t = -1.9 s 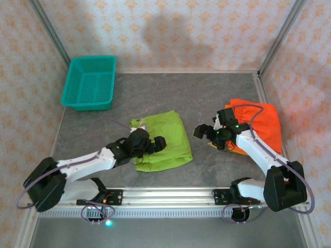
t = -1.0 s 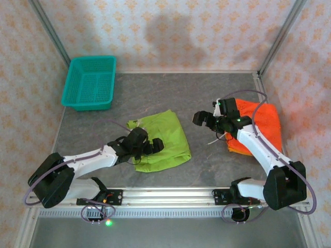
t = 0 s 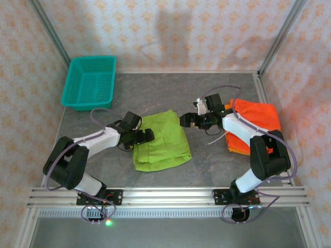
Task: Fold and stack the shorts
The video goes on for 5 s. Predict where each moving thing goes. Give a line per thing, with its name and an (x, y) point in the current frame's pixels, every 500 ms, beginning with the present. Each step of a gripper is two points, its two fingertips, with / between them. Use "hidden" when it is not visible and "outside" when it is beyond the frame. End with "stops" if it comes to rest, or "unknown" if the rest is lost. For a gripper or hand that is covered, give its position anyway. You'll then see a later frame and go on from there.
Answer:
lime green shorts: (160, 141) (169, 138) (170, 138) (170, 138) (170, 137) (171, 137) (171, 137) (183, 133) (202, 130) (220, 124) (233, 114)
robot's left gripper: (135, 143)/(151, 138) (146, 129)/(161, 125) (157, 130)/(160, 130) (157, 137)/(158, 136) (157, 136)/(159, 136) (157, 136)/(159, 135) (157, 135)/(159, 135) (150, 125)/(162, 122) (143, 127)/(159, 124) stops
robot's right gripper: (180, 123)/(193, 125) (186, 128)/(198, 131) (189, 128)/(201, 132) (189, 130)/(199, 135) (189, 131)/(198, 135) (187, 129)/(195, 133) (187, 131)/(191, 133) (196, 127)/(196, 127) (217, 119)/(218, 119) (227, 108)/(227, 108) (234, 98)/(235, 98)

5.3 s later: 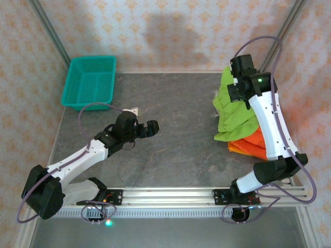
lime green shorts: (237, 109) (245, 112) (247, 117) (249, 121) (250, 123) (250, 123) (251, 123) (251, 122) (251, 122) (250, 123) (248, 124)
robot's left gripper: (141, 128)/(157, 125) (141, 129)/(157, 126) (141, 130)/(157, 127) (141, 130)/(157, 127) (141, 130)/(157, 127) (141, 131)/(157, 127) (140, 132)/(156, 128) (140, 132)/(156, 129) (140, 133)/(156, 129) (140, 132)/(156, 129) (117, 122)/(135, 118)
robot's right gripper: (242, 92)/(242, 92) (258, 94)/(259, 94) (266, 99)/(266, 99) (265, 99)/(287, 97) (220, 108)/(240, 109) (215, 132)/(228, 124) (222, 134)/(229, 126) (227, 128)/(227, 128) (226, 129)/(227, 128) (209, 142)/(219, 134) (207, 114)/(227, 113)

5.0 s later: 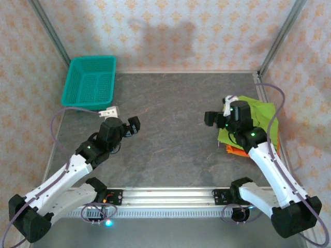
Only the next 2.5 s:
lime green shorts: (248, 124) (248, 124) (245, 123) (236, 119) stops
folded orange shorts: (252, 130) (252, 130) (250, 130) (242, 126) stops
robot's left gripper: (116, 122)/(135, 118) (91, 123)/(112, 117) (84, 127)/(103, 119) (86, 127)/(104, 119) (90, 123)/(108, 117) (95, 118)/(113, 114)
robot's right gripper: (208, 114)/(227, 113) (245, 112)/(261, 123) (236, 112)/(251, 121) (222, 111)/(238, 114) stops

